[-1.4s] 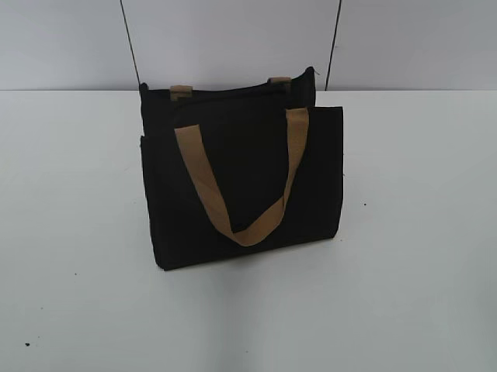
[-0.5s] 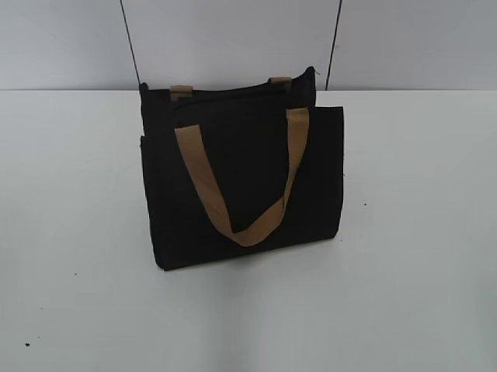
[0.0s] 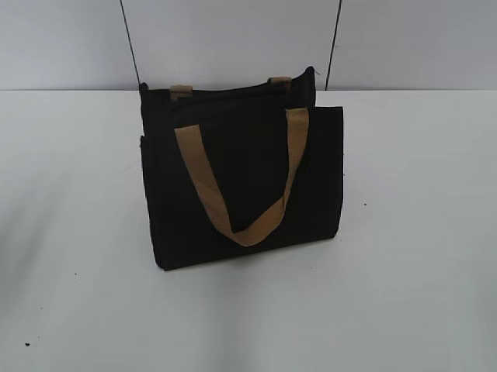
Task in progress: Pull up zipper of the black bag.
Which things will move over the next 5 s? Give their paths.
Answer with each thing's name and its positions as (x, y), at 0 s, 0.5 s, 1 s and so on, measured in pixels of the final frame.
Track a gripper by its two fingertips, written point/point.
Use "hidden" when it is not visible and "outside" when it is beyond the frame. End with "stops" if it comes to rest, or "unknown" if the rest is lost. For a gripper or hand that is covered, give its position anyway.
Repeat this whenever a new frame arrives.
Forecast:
metal zipper pull with ring: hidden hidden hidden hidden hidden hidden hidden (139, 108) (157, 107) (162, 99) (164, 97)
robot's left gripper: outside (49, 145)/(72, 151) (120, 182)/(135, 192) (137, 187)/(150, 200) (151, 181)/(165, 195) (177, 172)/(190, 189) (175, 173)/(177, 174) (124, 109)/(126, 110) (125, 78)/(127, 79) (120, 51)/(122, 52) (120, 51)/(122, 52)
robot's right gripper: outside outside outside outside outside outside outside outside outside outside (434, 183)/(474, 156)

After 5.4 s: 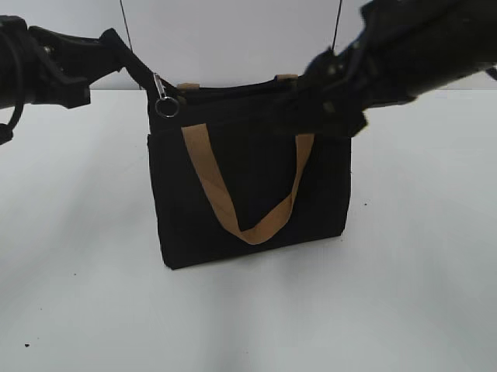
metal zipper pull with ring: (164, 97) (164, 97) (163, 96) (163, 96) (166, 95) (185, 93) (225, 90) (279, 92) (305, 93) (300, 96) (300, 97)
robot's left gripper: (120, 51)/(122, 52) (120, 51)/(122, 52) (120, 50)/(122, 51) (120, 50)/(122, 51) (119, 52)/(121, 53) (100, 78)/(102, 79) (94, 87)/(96, 88) (84, 95)/(86, 96) (84, 93)/(86, 94) (81, 95)/(115, 93) (77, 102)/(111, 101)
robot's right gripper: (275, 129)/(311, 99) (181, 131)/(212, 91) (166, 114)/(180, 98) (169, 117)/(179, 105) (174, 113)/(174, 113) (203, 95)/(203, 95) (251, 98)/(251, 98) (307, 97)/(307, 97) (325, 96)/(325, 96) (308, 82)/(338, 82) (349, 79)/(386, 80)

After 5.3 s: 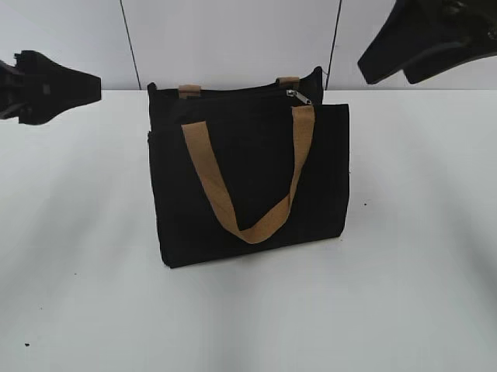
robot's left gripper: (65, 85)/(101, 87) outside/(42, 62) outside/(40, 115) outside/(38, 104) (4, 83)/(41, 90) (3, 82)/(41, 89) outside/(25, 64) outside outside stops
robot's right gripper: (366, 78)/(403, 78) (426, 95)/(464, 87) outside outside stops

